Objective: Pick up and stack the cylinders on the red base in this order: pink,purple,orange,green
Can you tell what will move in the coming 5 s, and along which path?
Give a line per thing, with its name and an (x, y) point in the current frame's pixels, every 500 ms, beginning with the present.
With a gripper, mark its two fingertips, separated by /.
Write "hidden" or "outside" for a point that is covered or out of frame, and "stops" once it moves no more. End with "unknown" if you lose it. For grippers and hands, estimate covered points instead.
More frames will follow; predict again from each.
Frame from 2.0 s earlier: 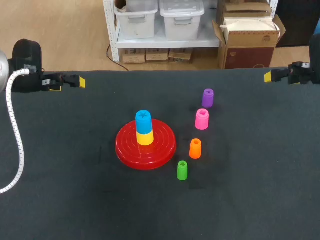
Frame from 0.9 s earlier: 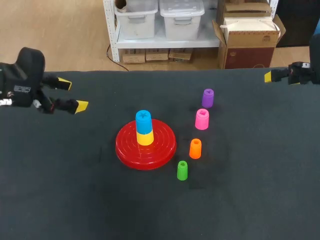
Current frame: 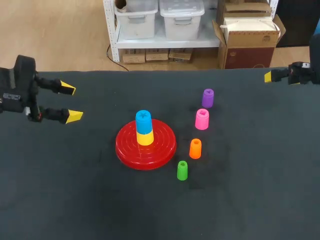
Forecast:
right gripper: (265, 79)/(289, 83) (265, 79)/(289, 83) (265, 79)/(289, 83) (237, 79)/(261, 73) (210, 79)/(233, 64) (195, 94)/(213, 78) (194, 114)/(214, 97) (195, 117)/(213, 99) (195, 120)/(213, 102) (195, 122)/(210, 105) (198, 120)/(209, 110)

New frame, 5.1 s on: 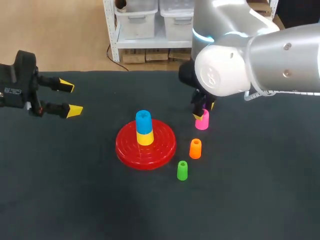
pink cylinder: (202, 119) (202, 112) (182, 96) (166, 83) (162, 85) (156, 88) (141, 99) (139, 104) (140, 108) (141, 111) (143, 114)
right gripper: (198, 119)/(209, 110) (198, 111)/(207, 104) (183, 95)/(187, 86) (170, 82)/(170, 73) (168, 83)/(166, 74) (162, 87)/(158, 78) (145, 96)/(140, 89) (142, 99)/(136, 93) (142, 103)/(137, 97) (142, 105)/(139, 96) (143, 107)/(141, 94)

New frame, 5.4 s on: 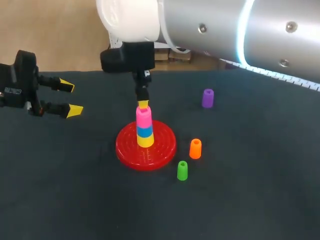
right gripper: (143, 108)/(142, 93) (142, 105)/(141, 90) (137, 94)/(135, 81) (155, 110)/(152, 91) (188, 106)/(192, 87) (213, 101)/(223, 81) (210, 93)/(220, 75) (207, 95)/(220, 79) (205, 94)/(219, 79) (203, 95)/(218, 81) (202, 97)/(217, 84)

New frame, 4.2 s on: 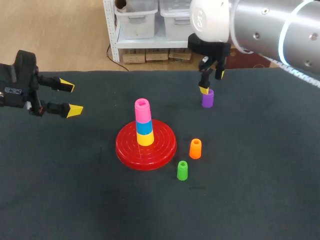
purple cylinder: (208, 98) (208, 98) (208, 98) (208, 98) (208, 98) (204, 93) (199, 85) (189, 76) (162, 66) (159, 68) (150, 71)
right gripper: (205, 94)/(218, 79) (203, 96)/(217, 82) (201, 98)/(216, 85) (199, 98)/(214, 86) (199, 98)/(214, 87) (197, 91)/(209, 82) (195, 83)/(202, 75) (187, 74)/(190, 67) (163, 63)/(161, 55) (161, 65)/(155, 58) (153, 69)/(146, 61)

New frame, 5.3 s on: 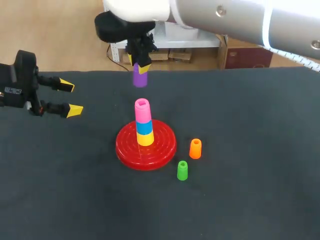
purple cylinder: (141, 75) (141, 82) (142, 90) (142, 97) (142, 97) (141, 95) (141, 98) (142, 101) (143, 103) (142, 99) (142, 98)
right gripper: (143, 73)/(135, 65) (144, 80)/(136, 73) (144, 87)/(136, 81) (145, 94)/(136, 88) (145, 94)/(136, 88) (144, 93)/(135, 87) (143, 95)/(134, 89) (142, 99)/(135, 92) (144, 103)/(138, 94) (142, 95)/(133, 79) (155, 98)/(144, 71)

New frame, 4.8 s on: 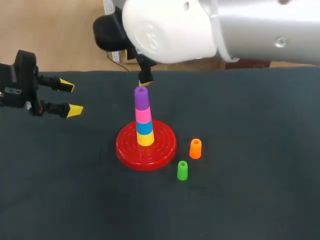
orange cylinder: (195, 149) (195, 149) (195, 149) (195, 149) (195, 149) (195, 149) (195, 149) (195, 149) (195, 149) (195, 149) (183, 114)
right gripper: (145, 86)/(131, 61) (170, 118)/(165, 86) (178, 126)/(174, 95) (187, 134)/(184, 104) (195, 142)/(194, 113) (197, 148)/(199, 121) (198, 155)/(202, 128) (196, 155)/(202, 130) (194, 152)/(201, 134) (193, 149)/(198, 140) (182, 113)/(184, 105)

